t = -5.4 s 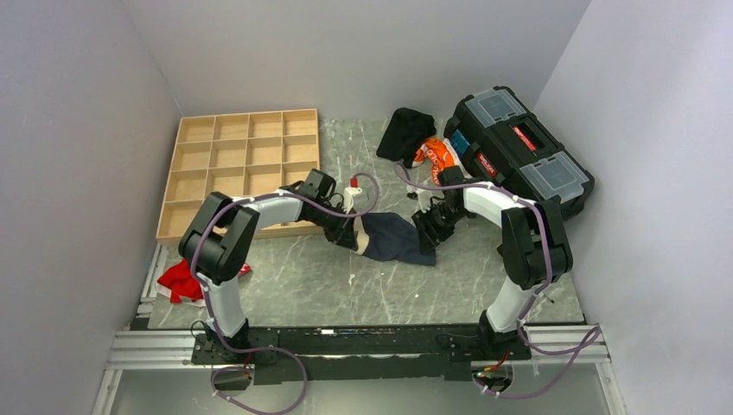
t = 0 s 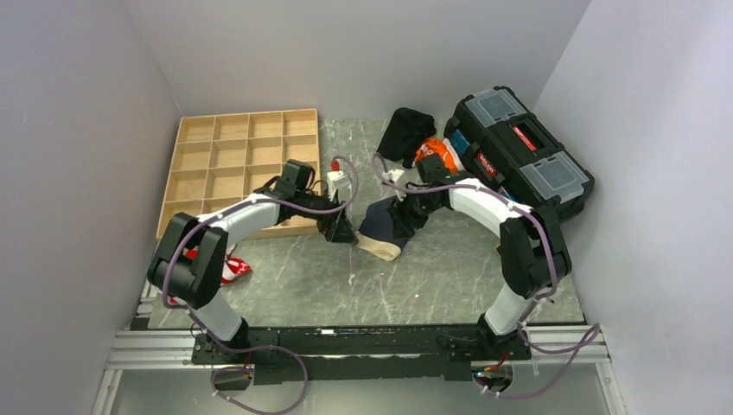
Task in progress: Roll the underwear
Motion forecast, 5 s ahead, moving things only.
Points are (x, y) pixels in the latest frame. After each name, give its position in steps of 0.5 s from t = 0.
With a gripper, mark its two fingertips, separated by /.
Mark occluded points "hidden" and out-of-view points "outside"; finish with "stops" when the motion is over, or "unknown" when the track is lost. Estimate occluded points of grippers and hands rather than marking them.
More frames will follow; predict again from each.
robot's left gripper: (351, 227)/(357, 240) (357, 229)/(366, 237) (359, 233)/(367, 239) (362, 237)/(362, 237) (364, 225)/(364, 225) (359, 233)/(359, 233) (359, 233)/(359, 233) (358, 234)/(359, 234) (358, 234)/(358, 235) (355, 233)/(362, 239) (346, 223)/(355, 231)
robot's right gripper: (393, 238)/(401, 226) (402, 241)/(410, 231) (403, 242)/(411, 232) (404, 243)/(411, 233) (404, 245)/(411, 236) (397, 249)/(401, 241) (388, 254)/(391, 249) stops

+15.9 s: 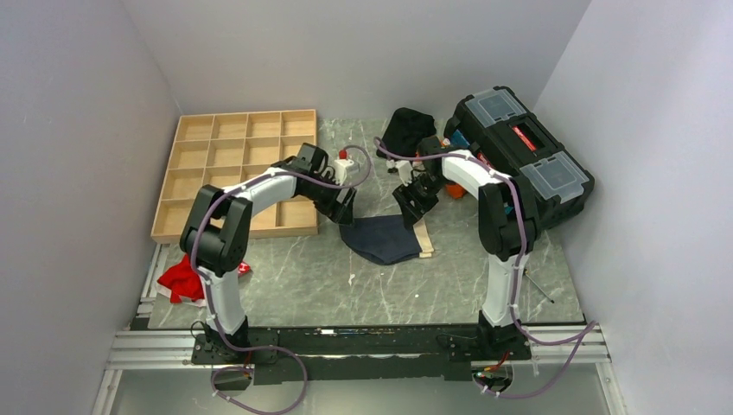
robot's left gripper: (339, 212)/(354, 224) (340, 197)/(354, 213) (334, 204)/(346, 221) (332, 204)/(345, 221) (332, 204)/(344, 221) (330, 205)/(342, 223) (323, 207)/(337, 226) (346, 230)/(353, 257) (367, 244)/(368, 274) (343, 228)/(351, 258) (369, 242)/(369, 273)
robot's right gripper: (406, 227)/(416, 218) (417, 251)/(424, 236) (420, 262)/(425, 245) (421, 256)/(426, 239) (422, 262)/(426, 245) (422, 255)/(424, 247) (423, 250)/(423, 249) (416, 263)/(416, 262) (416, 268)/(416, 268) (417, 269)/(417, 268) (415, 261)/(415, 261)

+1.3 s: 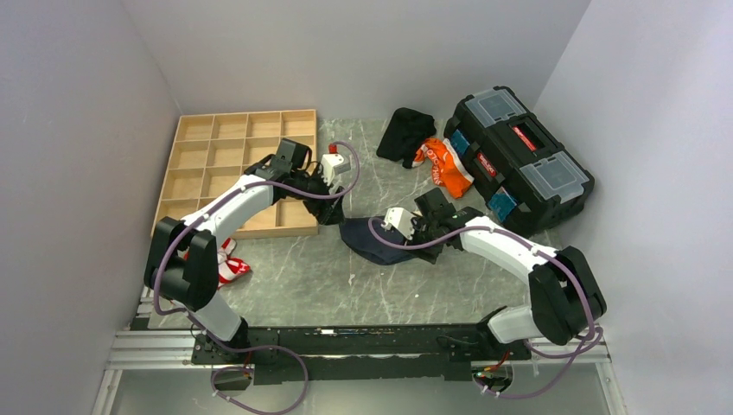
robot's left gripper: (333, 204)/(345, 221) (332, 204)/(344, 221) (331, 204)/(343, 221) (323, 208)/(338, 227) (335, 226)/(344, 252) (365, 243)/(367, 272) (346, 234)/(352, 263) (361, 241)/(363, 272) (378, 253)/(376, 283) (379, 253)/(379, 267) (377, 276)/(377, 276)
robot's right gripper: (421, 256)/(426, 239) (422, 261)/(426, 243) (422, 259)/(425, 245) (423, 250)/(423, 249) (418, 256)/(419, 256) (416, 269)/(416, 269) (417, 269)/(417, 268) (416, 263)/(416, 263) (417, 265)/(417, 265) (417, 265)/(417, 265) (419, 271)/(419, 271)

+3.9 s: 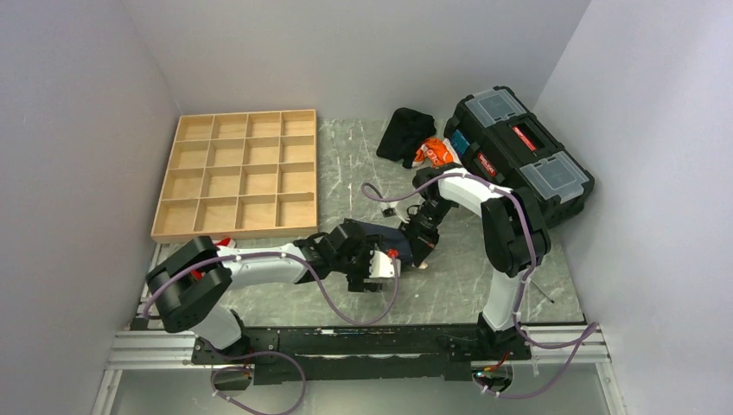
navy underwear with beige waistband: (386, 246) (385, 249) (384, 251) (380, 256) (377, 260) stops
robot's left gripper: (377, 251)/(375, 282) (379, 251)/(380, 269) (378, 273)/(378, 273) (377, 278)/(377, 278) (373, 277)/(373, 277) (375, 278)/(375, 278) (372, 271)/(372, 271) stops
robot's right gripper: (417, 265)/(417, 264) (417, 265)/(417, 265) (418, 270)/(418, 270) (420, 273)/(421, 272) (416, 269)/(419, 260) (415, 269)/(420, 257) (416, 264)/(422, 250) (413, 268)/(418, 252) (407, 276)/(413, 256) (405, 278)/(411, 257) (406, 288)/(410, 265)

